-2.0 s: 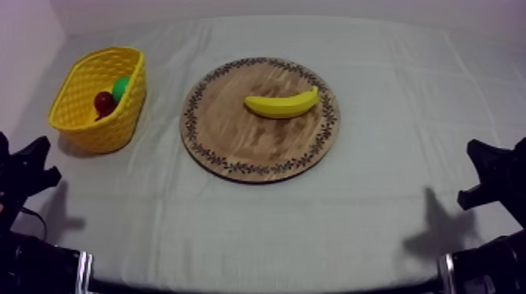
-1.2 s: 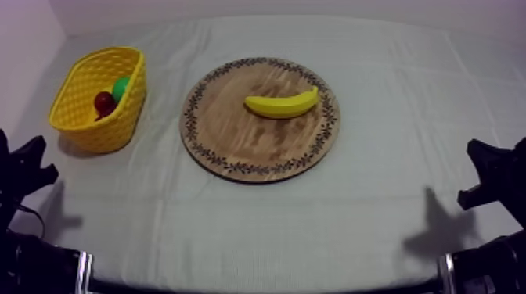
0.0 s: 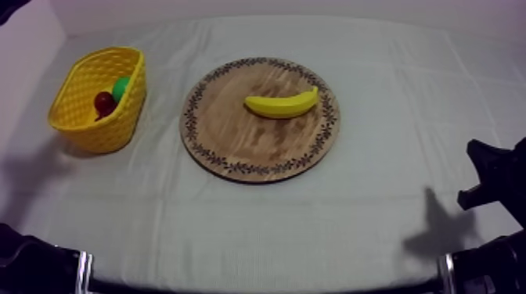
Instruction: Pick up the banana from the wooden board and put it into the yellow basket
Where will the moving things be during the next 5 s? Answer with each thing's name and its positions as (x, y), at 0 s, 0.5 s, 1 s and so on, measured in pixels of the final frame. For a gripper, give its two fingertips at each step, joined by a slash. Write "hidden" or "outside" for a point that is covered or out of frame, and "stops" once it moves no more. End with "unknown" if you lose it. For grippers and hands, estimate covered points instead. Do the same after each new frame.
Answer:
yellow banana: (282, 105) (282, 105) (282, 105) (282, 105) (282, 105) (282, 105) (282, 105) (282, 105) (281, 103) (280, 97) (276, 88)
robot's left gripper: outside outside outside outside (256, 12)/(256, 12) (255, 28)/(265, 38) (231, 17)/(257, 53) (238, 42)/(258, 79) (250, 73)/(265, 107) (255, 84)/(265, 109) (260, 87)/(266, 101)

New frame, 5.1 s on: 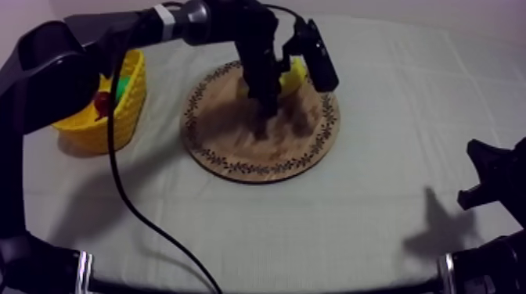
yellow banana: (275, 85) (229, 43) (151, 10) (101, 21) (87, 53) (87, 72) (94, 87) (101, 100) stops
robot's left gripper: (258, 84)/(264, 98) (221, 43)/(229, 57) (131, 7)/(143, 18) (87, 12)/(104, 15) (76, 56)/(93, 55) (79, 80)/(95, 80) (71, 84)/(100, 84) (64, 72)/(95, 72) (52, 42)/(57, 42) (9, 73)/(9, 73) (16, 120)/(17, 120)

